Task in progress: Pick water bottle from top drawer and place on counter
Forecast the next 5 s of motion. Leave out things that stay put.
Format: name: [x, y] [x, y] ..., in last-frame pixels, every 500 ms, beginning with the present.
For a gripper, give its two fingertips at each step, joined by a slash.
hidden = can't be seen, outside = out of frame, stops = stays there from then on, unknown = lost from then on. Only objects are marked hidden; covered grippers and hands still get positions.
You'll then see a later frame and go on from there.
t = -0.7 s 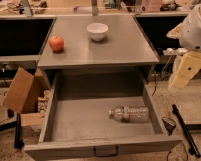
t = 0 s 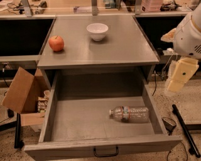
clear plastic water bottle: [130, 114] [130, 114] [130, 114] [130, 114] [130, 114] [130, 114] [130, 114] [130, 114] [130, 114] [130, 112] [128, 108]
robot gripper with yellow fingers: [169, 94]/[161, 39] [157, 106]/[146, 54] [147, 115]/[134, 68] [137, 121]/[128, 76] [133, 125]/[125, 81] [130, 128]/[123, 85] [128, 130]/[121, 90] [128, 131]/[121, 91] [129, 127]/[124, 96] [129, 120]/[126, 100] [128, 114]/[127, 101]

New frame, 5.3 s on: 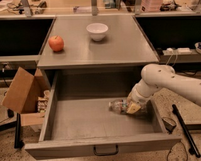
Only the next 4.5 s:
clear plastic water bottle: [129, 107] [127, 104] [120, 93] [121, 89] [123, 79] [124, 55] [123, 40] [123, 38] [123, 40] [123, 43]
robot gripper with yellow fingers: [128, 113]/[127, 101] [126, 110]/[125, 98] [120, 100]/[119, 88] [121, 97]/[120, 84] [122, 87]/[121, 73] [124, 63]/[123, 48] [121, 48]/[122, 34] [119, 45]/[122, 33] [120, 46]/[123, 35] [118, 49]/[123, 36]

